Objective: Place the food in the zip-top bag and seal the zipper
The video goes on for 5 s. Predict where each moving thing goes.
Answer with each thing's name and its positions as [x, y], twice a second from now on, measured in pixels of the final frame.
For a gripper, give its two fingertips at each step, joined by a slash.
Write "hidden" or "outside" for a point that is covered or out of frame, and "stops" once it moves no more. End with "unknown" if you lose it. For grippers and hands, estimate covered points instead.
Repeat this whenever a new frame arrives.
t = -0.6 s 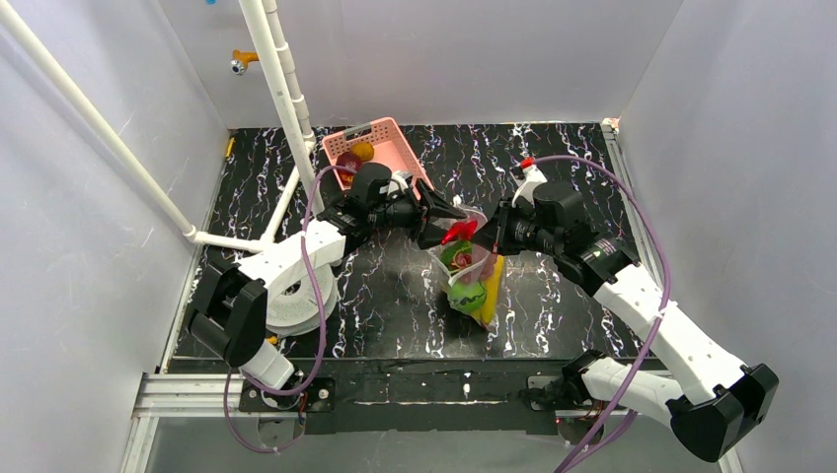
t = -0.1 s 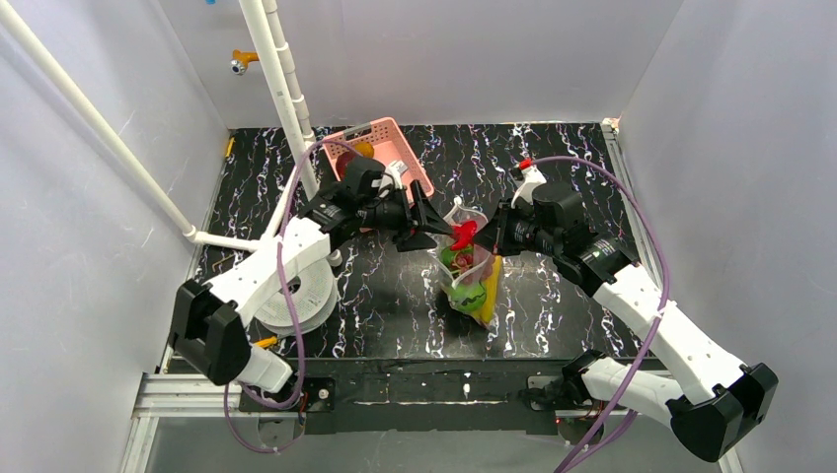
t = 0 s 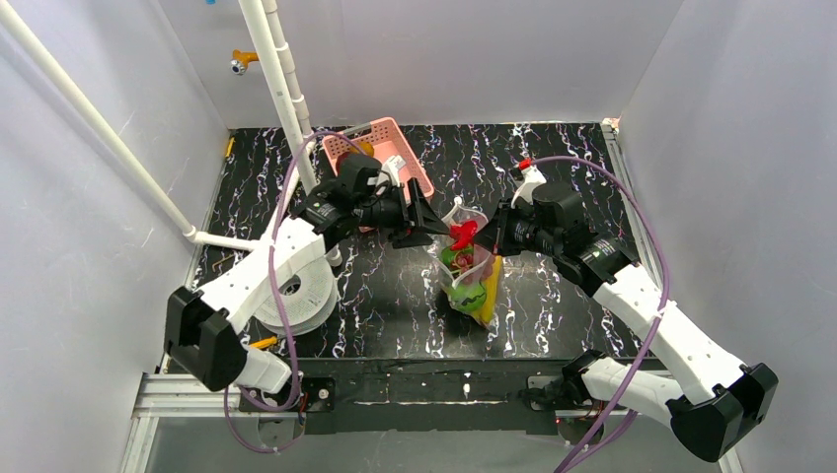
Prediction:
clear zip-top bag: [468, 264] [467, 262] [465, 260] [451, 253] [450, 279] [452, 279] [452, 278] [452, 278] [448, 278] [446, 274] [457, 270]
red toy food: [463, 238] [462, 241] [461, 244] [448, 246] [459, 261] [462, 263] [462, 263] [461, 263] [456, 259] [446, 257] [447, 264]
green toy vegetable: [467, 295] [468, 294] [468, 292] [443, 286] [441, 302] [444, 304] [443, 303] [442, 303] [440, 302] [436, 297] [444, 290]
yellow toy food: [490, 293] [490, 291] [487, 290] [450, 293] [424, 301] [424, 301] [424, 301] [423, 300] [421, 298] hidden hidden
robot's left gripper: [432, 240]/[448, 230] [418, 234]/[438, 230] [440, 238]/[442, 238] [446, 230]/[448, 229] [447, 241]/[449, 241] [446, 242]/[448, 242] [447, 243]/[448, 242] [446, 245]/[448, 245] [438, 242]/[466, 262] [443, 222]/[468, 247] [458, 227]/[477, 247]
robot's right gripper: [473, 237]/[473, 237] [474, 237]/[474, 237] [472, 232]/[472, 232] [443, 239]/[449, 237] [460, 232]/[479, 229] [477, 220]/[505, 221] [473, 224]/[488, 242] [471, 231]/[472, 232] [470, 225]/[471, 227] [469, 213]/[469, 215] [476, 204]/[476, 207]

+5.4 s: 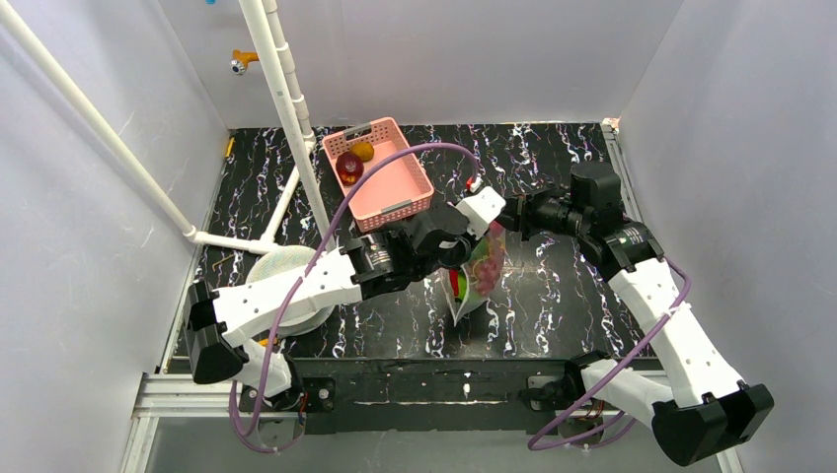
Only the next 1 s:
clear zip-top bag: [473, 270] [452, 270] [433, 273]
red toy food: [458, 273] [446, 272] [435, 273]
green toy vegetable: [460, 286] [440, 292] [422, 299]
robot's left gripper: [467, 232]/[473, 239] [464, 245]/[466, 247] [439, 253]/[440, 255]
robot's right gripper: [479, 202]/[478, 205] [474, 188]/[485, 217] [472, 235]/[489, 213]

